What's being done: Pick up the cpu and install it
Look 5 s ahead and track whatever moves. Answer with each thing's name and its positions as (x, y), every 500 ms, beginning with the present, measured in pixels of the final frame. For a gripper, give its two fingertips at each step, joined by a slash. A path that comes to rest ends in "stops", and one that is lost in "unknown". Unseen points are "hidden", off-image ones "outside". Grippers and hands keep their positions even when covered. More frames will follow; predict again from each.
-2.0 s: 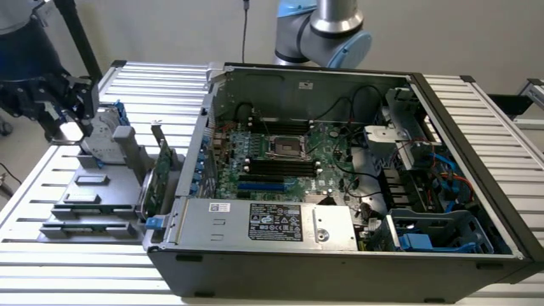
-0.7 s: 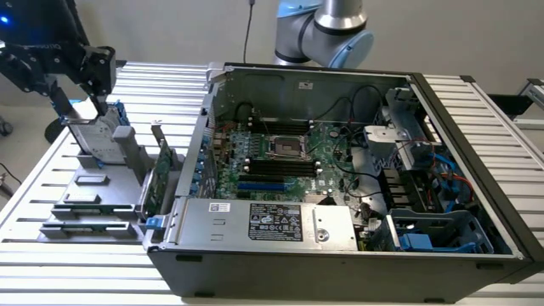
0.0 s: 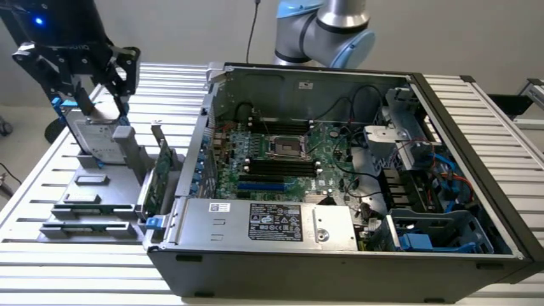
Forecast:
silver square CPU: (105, 112) (121, 113) (136, 114) (152, 114) (167, 114) (183, 114) (197, 114) (214, 113) (228, 111) (239, 109) (246, 105)
gripper: (127, 111)/(95, 110) (142, 111)/(111, 111) (158, 111)/(126, 111) (173, 112)/(142, 111) (188, 112)/(157, 111) (203, 112)/(173, 112) (218, 112)/(188, 111) (233, 111)/(204, 111) (248, 111)/(219, 110) (256, 107)/(228, 106) (261, 103)/(234, 103)

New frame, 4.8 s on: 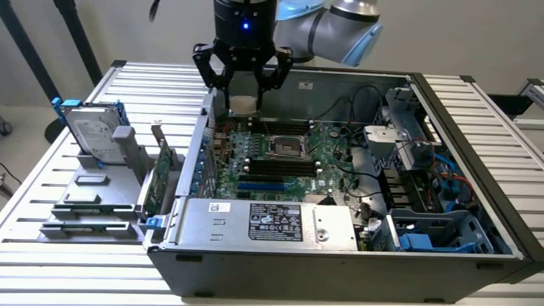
silver square CPU: (243, 106) (250, 104) (258, 103) (269, 105) (280, 107) (291, 109) (290, 111) stops
gripper: (259, 104)/(232, 104) (264, 102)/(239, 101) (272, 101)/(248, 100) (284, 102)/(260, 102) (295, 106)/(272, 105) (303, 110)/(280, 109) (302, 113)/(280, 112) stops

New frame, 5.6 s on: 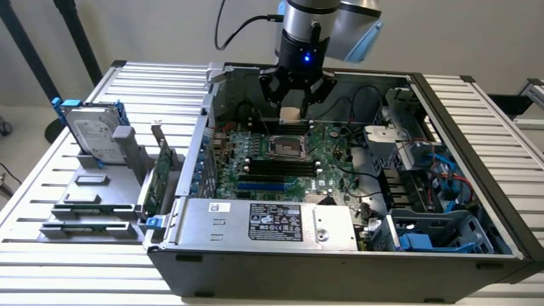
silver square CPU: (290, 115) (290, 116) (290, 118) (290, 120) (291, 122) (291, 123) (291, 125) (291, 126) stops
gripper: (301, 116)/(280, 116) (302, 118)/(280, 116) (302, 119)/(281, 117) (303, 122)/(281, 118) (303, 124)/(282, 119) (303, 127)/(283, 120) (303, 129)/(284, 122) (303, 131)/(285, 123) (303, 133)/(286, 124) stops

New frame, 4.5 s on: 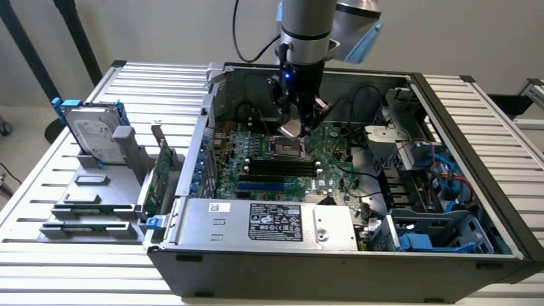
gripper: (303, 135)/(287, 125) (303, 136)/(288, 125) (303, 137)/(289, 125) (302, 138)/(289, 126) (301, 139)/(290, 126) (300, 140)/(291, 127) (300, 141)/(292, 127) (299, 142)/(293, 128) stops

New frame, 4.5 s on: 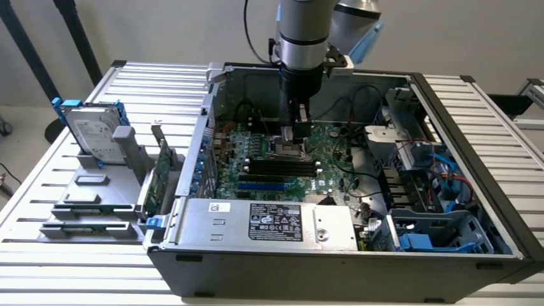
silver square CPU: (292, 133) (291, 135) (290, 136) (289, 138) (287, 140) stops
gripper: (298, 143)/(295, 129) (297, 144)/(294, 129) (294, 146)/(292, 131) (290, 148)/(288, 134) stops

